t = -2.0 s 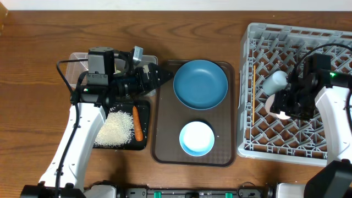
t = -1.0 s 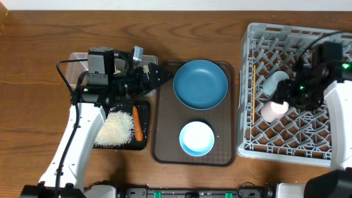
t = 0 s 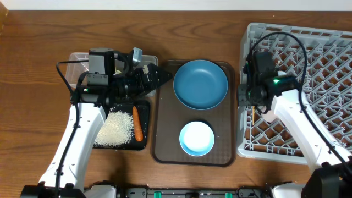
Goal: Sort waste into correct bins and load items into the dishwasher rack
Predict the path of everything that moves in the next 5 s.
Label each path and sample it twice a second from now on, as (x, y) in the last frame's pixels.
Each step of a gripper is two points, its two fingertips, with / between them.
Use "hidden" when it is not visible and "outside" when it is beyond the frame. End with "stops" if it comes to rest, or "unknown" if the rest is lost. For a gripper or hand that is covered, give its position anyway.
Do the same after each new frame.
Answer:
robot's left gripper: (156, 83)/(170, 75) (156, 83)/(170, 75) (156, 83)/(170, 75) (156, 83)/(170, 75) (156, 83)/(170, 75) (156, 83)/(170, 75) (149, 75)/(162, 65) (102, 78)/(117, 62) (99, 80)/(115, 63) stops
robot's right gripper: (240, 97)/(252, 96) (243, 102)/(247, 102) (246, 107)/(248, 107) (249, 112)/(251, 111) (244, 101)/(259, 100) (221, 89)/(235, 87) (205, 96)/(226, 90) (197, 103)/(212, 96) (196, 110)/(209, 103) (184, 99)/(198, 89) (177, 103)/(189, 92)

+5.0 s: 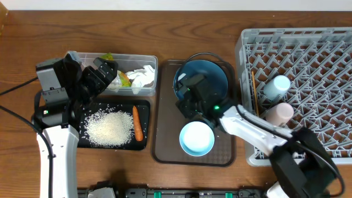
dark blue plate: (200, 85) (201, 84) (201, 84) (199, 80) (204, 66) (245, 48) (294, 47) (305, 50) (306, 51) (308, 46) (308, 48)
robot's right gripper: (177, 103)/(189, 92) (180, 100)/(186, 94) (179, 101)/(185, 96) (181, 98)/(181, 98) (178, 82)/(178, 82) (264, 39)/(264, 39) (309, 47)/(309, 47) (307, 52)/(307, 52) (310, 51)/(310, 51) (313, 40)/(313, 40) (314, 42)/(314, 42)

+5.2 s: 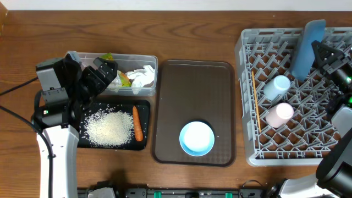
dark blue plate: (307, 51) (321, 50) (319, 56) (309, 59) (316, 65) (322, 74) (322, 79) stops
robot's right gripper: (315, 43)/(315, 43) (336, 51)/(336, 51) (327, 51)/(327, 51) (319, 54)/(319, 54) (336, 64)/(335, 64) (351, 77)/(348, 79) outside outside (314, 20)/(311, 24) (292, 34)/(296, 38) (327, 64)/(329, 65)

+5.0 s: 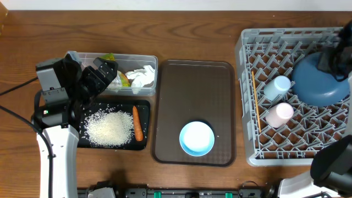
small light blue bowl: (197, 139) (197, 139) (197, 139) (197, 139) (197, 139) (197, 139) (197, 138) (200, 137) hidden (296, 41) (300, 38)
robot's right gripper: (327, 64)/(329, 65) (341, 90)/(342, 90) (331, 81)/(336, 85) (255, 74)/(263, 74) (196, 115)/(203, 110) (175, 147)/(184, 140) (185, 152)/(190, 148) (185, 146)/(185, 146) (185, 111)/(185, 111) (276, 48)/(276, 48) (295, 41)/(295, 41)

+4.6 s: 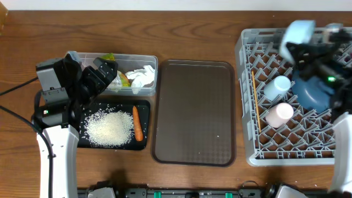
small light blue bowl: (296, 41) (301, 37) (282, 41) (283, 43) (286, 45) (290, 50) (293, 54) (293, 53) hidden (292, 55) (290, 59)
robot's right gripper: (291, 43)/(291, 43) (293, 43)/(293, 43) (276, 47)/(276, 47) (276, 46)/(276, 46) (286, 47)/(286, 47) (303, 50)/(304, 52) (321, 41)/(323, 42) (293, 49)/(298, 50) (293, 33)/(296, 32) (297, 48)/(299, 48) (292, 62)/(295, 63)

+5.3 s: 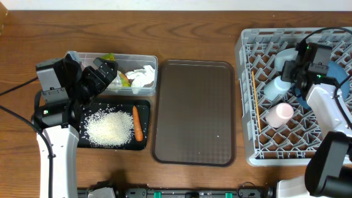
robot's right gripper: (291, 67)/(294, 68) (300, 51)/(310, 51) (269, 75)/(299, 69) (265, 82)/(294, 78) (269, 86)/(300, 83) (272, 102)/(312, 92) (260, 108)/(293, 100) (256, 111)/(287, 106) (251, 116)/(281, 110) stops

